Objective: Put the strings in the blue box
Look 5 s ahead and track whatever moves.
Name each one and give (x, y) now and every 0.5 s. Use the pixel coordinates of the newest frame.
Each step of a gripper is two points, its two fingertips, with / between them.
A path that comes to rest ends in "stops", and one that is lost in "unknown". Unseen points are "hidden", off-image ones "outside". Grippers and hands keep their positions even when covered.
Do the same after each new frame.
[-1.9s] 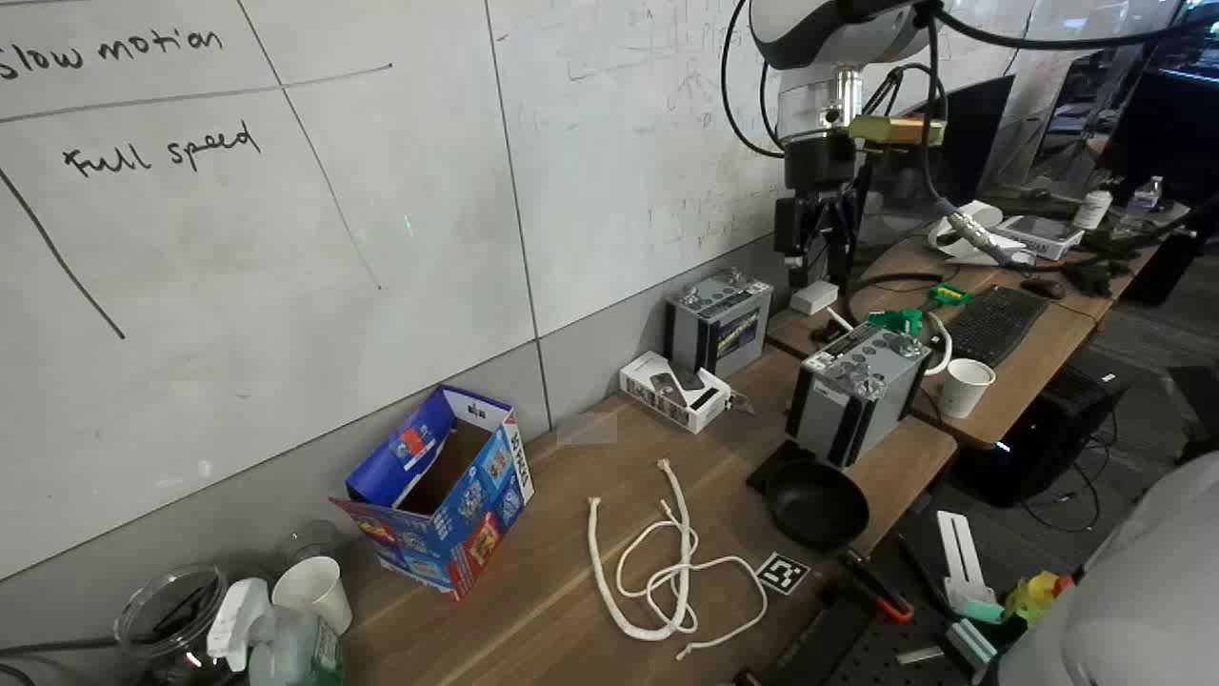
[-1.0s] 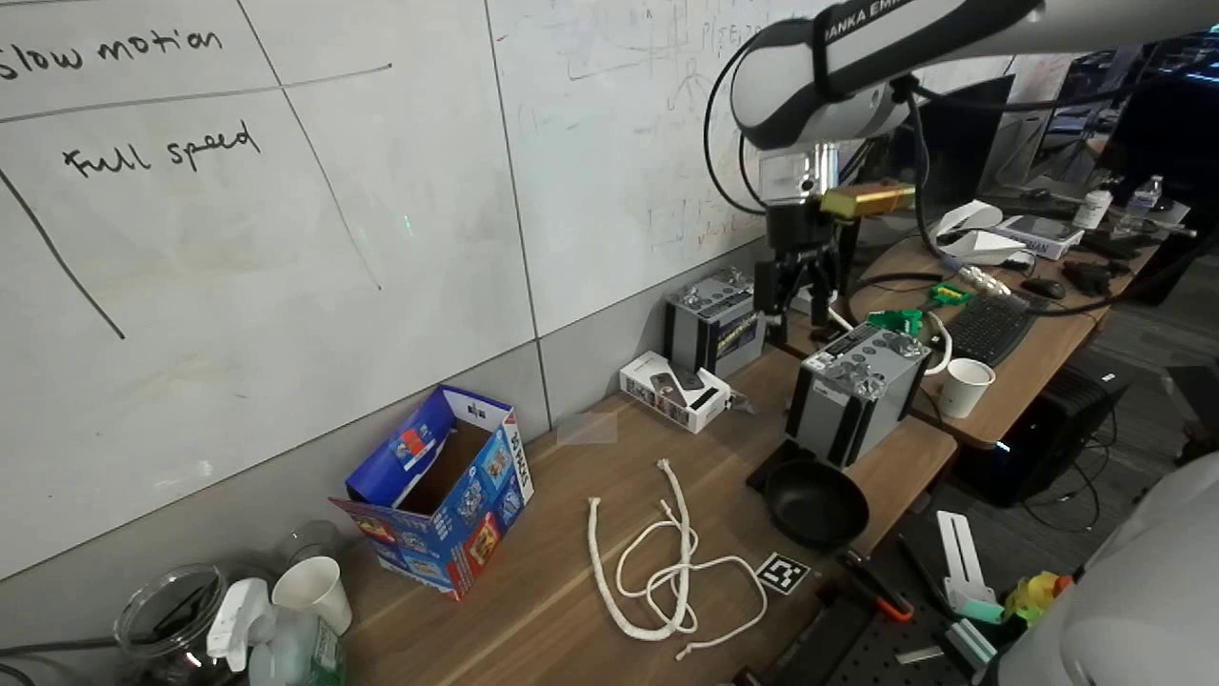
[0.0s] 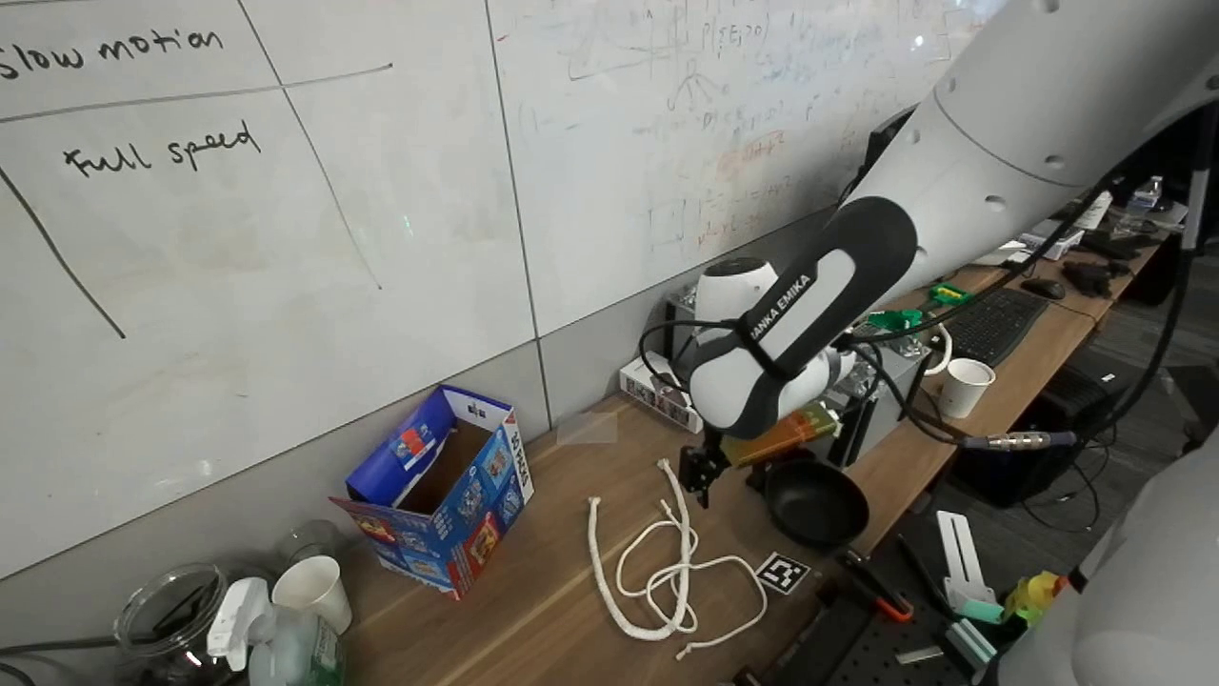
gripper: (756, 480)/(706, 501) (752, 525)/(697, 536) (739, 561)/(683, 565) (710, 568)/(656, 567) (705, 568)/(653, 561) (705, 572)/(653, 563) (707, 572)/(656, 563) (709, 576)/(659, 567) (705, 575)/(662, 568) (689, 570)/(677, 567) (683, 559)/(679, 559)

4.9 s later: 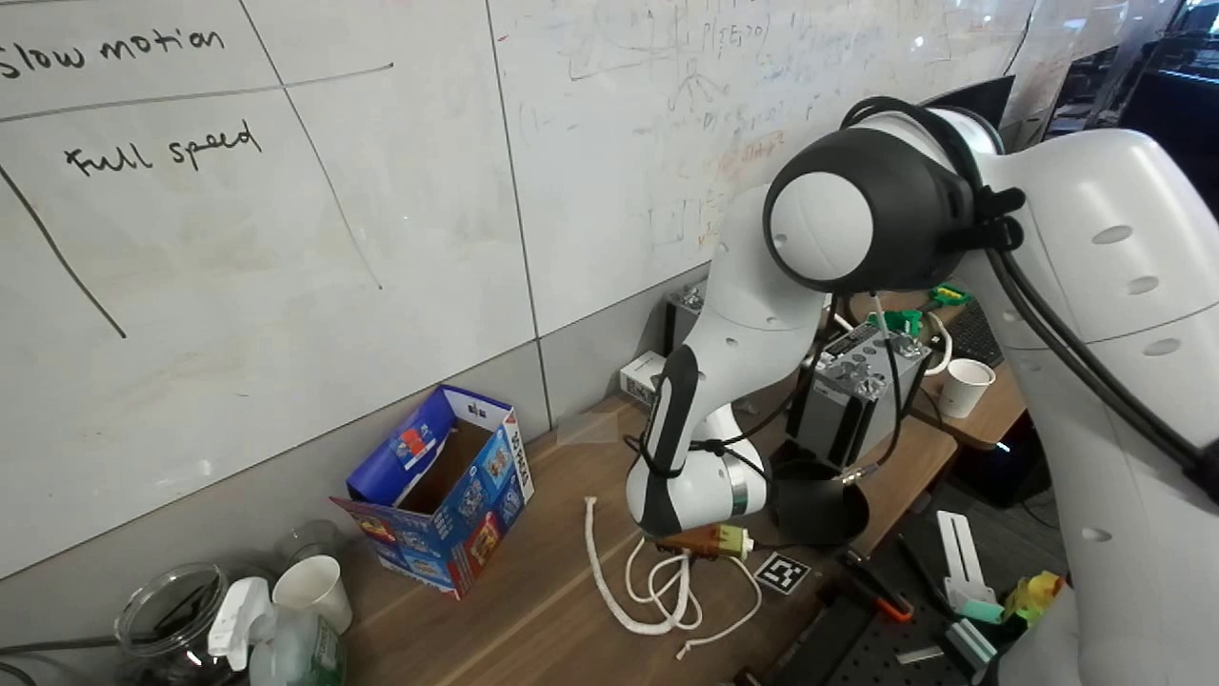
thick white rope: (640, 560) (624, 537) (584, 495) (541, 449) (492, 420) (457, 438) (427, 459) (422, 486) (443, 500) (464, 510) (469, 517)
thin white string: (689, 577) (666, 547) (607, 491) (543, 431) (472, 389) (427, 393) (396, 405) (406, 430) (422, 447) (433, 444) (440, 441)
gripper: (687, 565)/(683, 564) (662, 523)/(659, 522) (607, 476)/(604, 475) (536, 396)/(532, 395) (464, 345)/(461, 344) (397, 331)/(392, 330) (390, 377)/(385, 377) (397, 406)/(392, 406) (421, 428)/(416, 428) (432, 420)/(428, 420) (434, 426)/(430, 426)

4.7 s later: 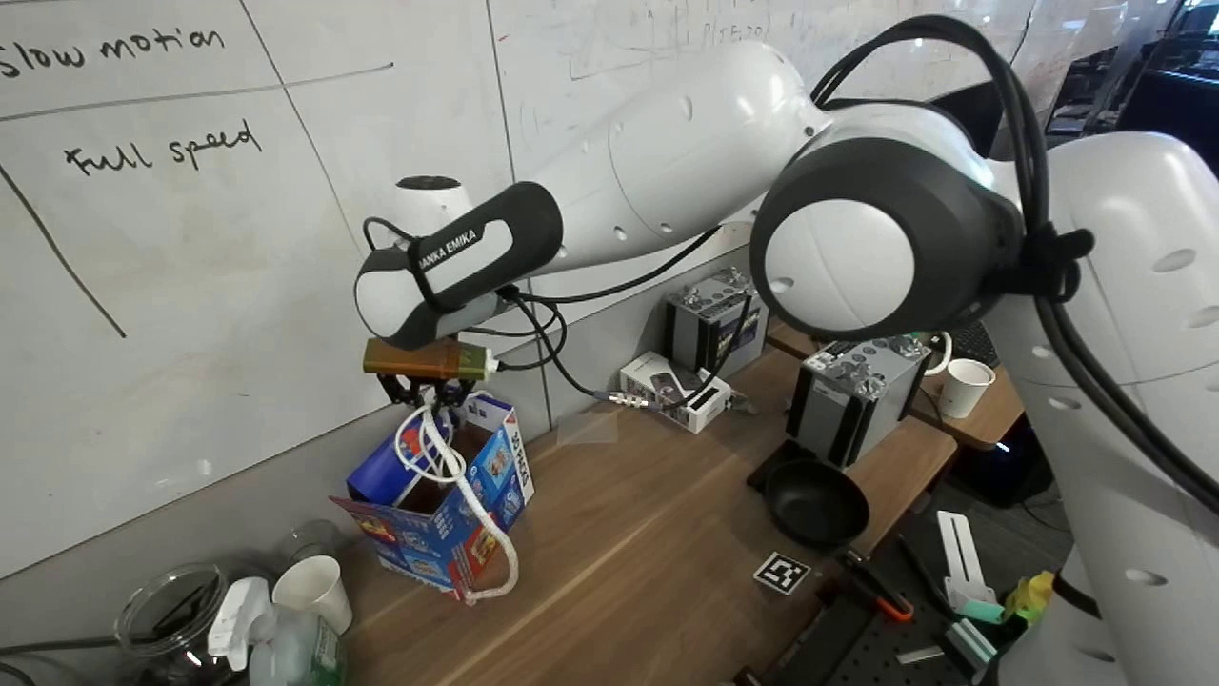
gripper: (432, 418)/(428, 418) (436, 429)/(432, 429) (459, 429)/(422, 430) (485, 423)/(427, 433) (484, 402)/(420, 420) (523, 427)/(464, 454) (552, 508)/(501, 545) (532, 534)/(483, 572) (531, 533)/(487, 570) (522, 521)/(481, 556) (515, 528)/(484, 555)

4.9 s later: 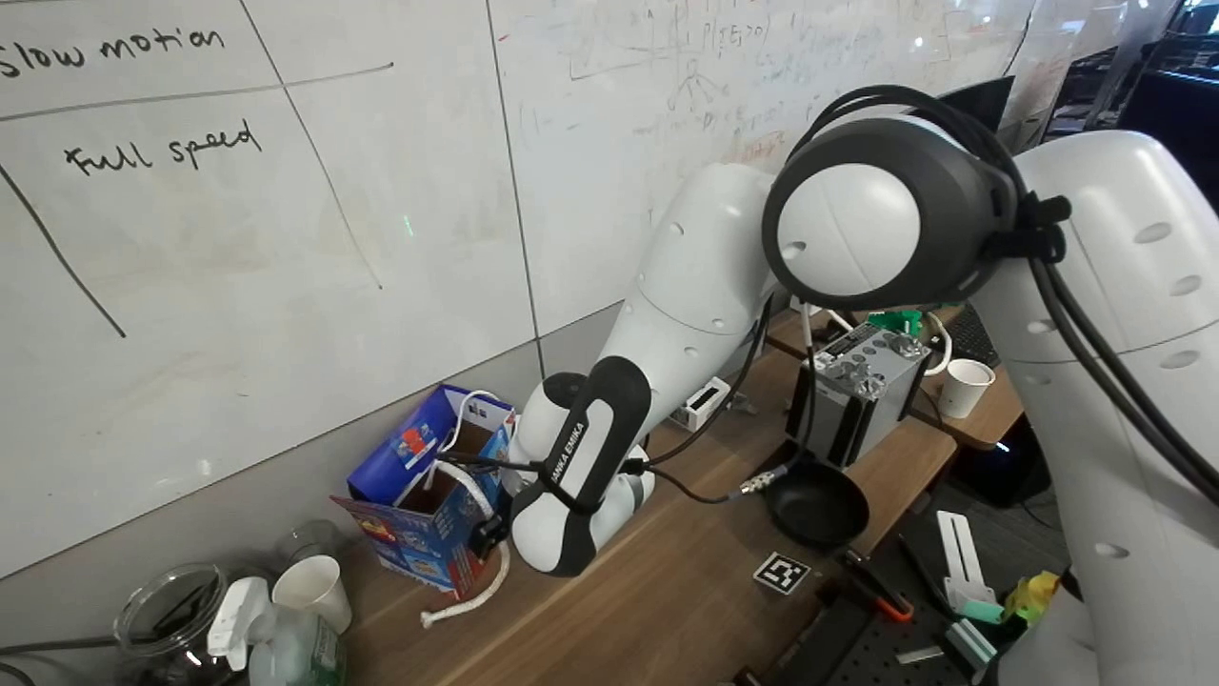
thick white rope: (467, 532) (463, 525) (459, 519) (457, 490) (455, 446) (459, 427) (456, 425) (445, 416) (439, 444) (441, 460) (448, 469)
gripper: (518, 526)/(483, 555) (507, 546)/(498, 554) (500, 525)/(498, 527) (482, 454)/(478, 456) (474, 394)/(471, 395) (473, 372)/(470, 372) (468, 370)/(464, 370) (457, 361)/(454, 361) (456, 394)/(452, 394) (450, 428)/(446, 428) (466, 436)/(451, 438)

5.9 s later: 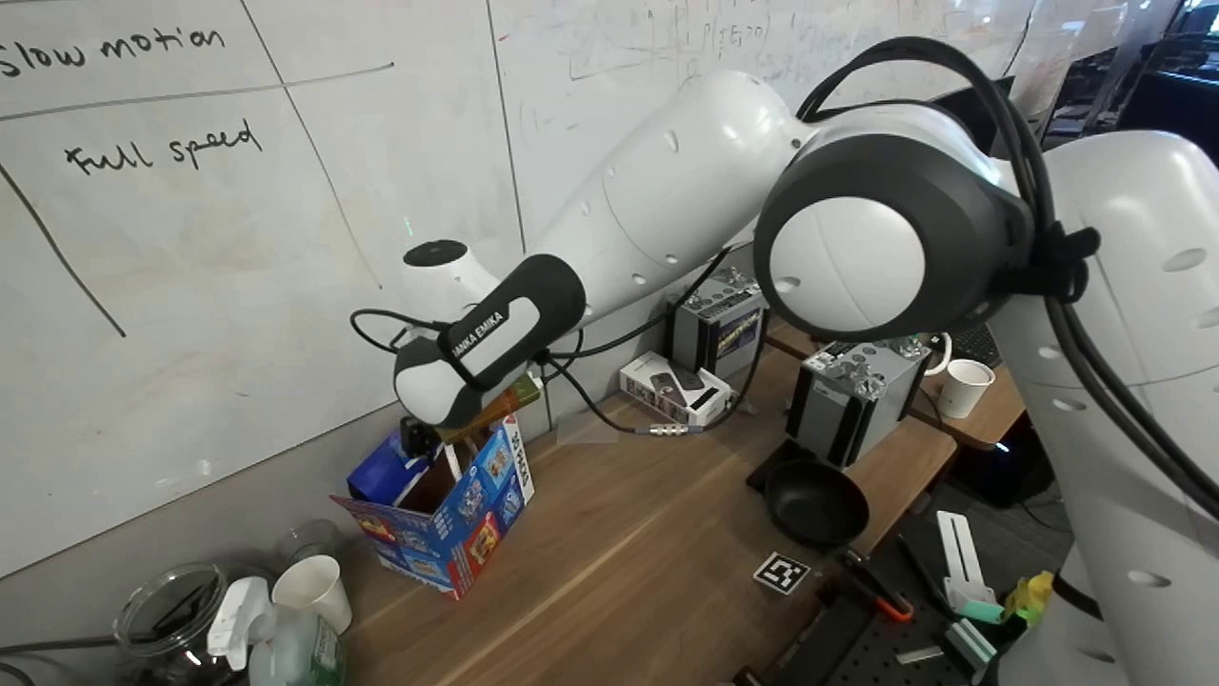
thick white rope: (448, 480) hidden hidden hidden hidden hidden hidden hidden hidden (564, 499) (564, 499)
blue cardboard box: (440, 492) (446, 494) (453, 495) (465, 503) (477, 510) (497, 513) (521, 514) (531, 519) (535, 526) stops
gripper: (483, 434)/(433, 461) (493, 456)/(449, 491) (506, 472)/(465, 511) (516, 468)/(478, 508) (537, 461)/(498, 496) (548, 476)/(512, 514) (562, 492)/(530, 538) (592, 493)/(565, 547) (589, 461)/(561, 510) (578, 401)/(547, 442) (579, 400)/(549, 435)

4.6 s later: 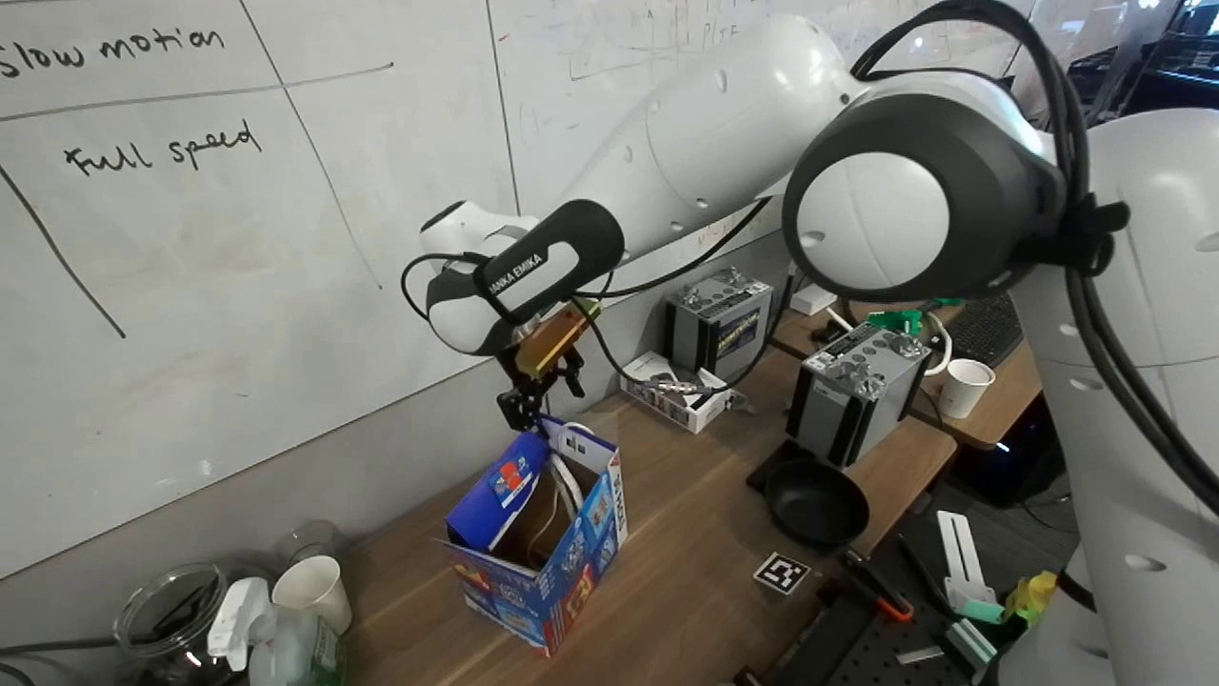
thin white string: (554, 486) (554, 486) (554, 486) (554, 486) (554, 486) (554, 486) (554, 486) (554, 486) (554, 488) (548, 501) (547, 518)
gripper: (579, 395)/(548, 434) (578, 407)/(549, 440) (577, 419)/(557, 451) (575, 425)/(560, 458) (574, 422)/(559, 455) (572, 412)/(557, 445) (581, 418)/(567, 451) (586, 426)/(572, 459) (585, 428)/(572, 460) (582, 442)/(577, 453) (581, 447)/(581, 449)

